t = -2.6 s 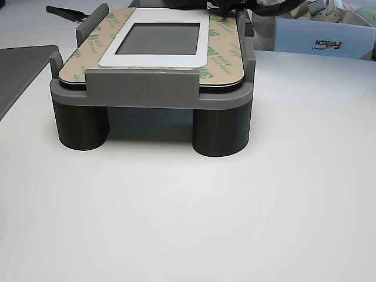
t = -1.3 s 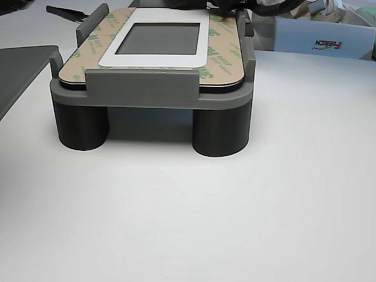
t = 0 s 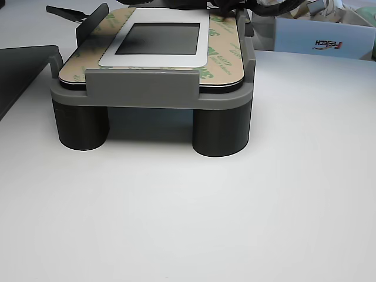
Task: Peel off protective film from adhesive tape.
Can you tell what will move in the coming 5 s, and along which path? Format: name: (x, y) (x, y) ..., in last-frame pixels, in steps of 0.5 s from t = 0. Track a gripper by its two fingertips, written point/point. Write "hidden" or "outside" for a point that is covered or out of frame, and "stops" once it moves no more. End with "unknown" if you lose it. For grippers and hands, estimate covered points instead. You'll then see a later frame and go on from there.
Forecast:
left gripper: (139, 3)/(132, 4) (145, 13)/(138, 14) (151, 16)/(143, 17) (155, 15)/(147, 16) (159, 14)/(150, 16) (158, 15)/(150, 17) (155, 16)/(147, 18) (154, 15)/(146, 17) (154, 15)/(145, 16) (154, 13)/(146, 14) (155, 12)/(147, 13)

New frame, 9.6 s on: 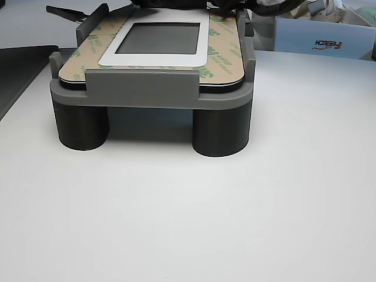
left gripper: (150, 6)/(142, 7) (151, 10)/(143, 12) (150, 13)/(142, 14) (147, 8)/(139, 9) (143, 8)/(135, 9) (140, 10)/(132, 11) (139, 14)/(131, 16) (143, 15)/(135, 17) (147, 15)/(138, 17) (148, 16)/(140, 18) outside

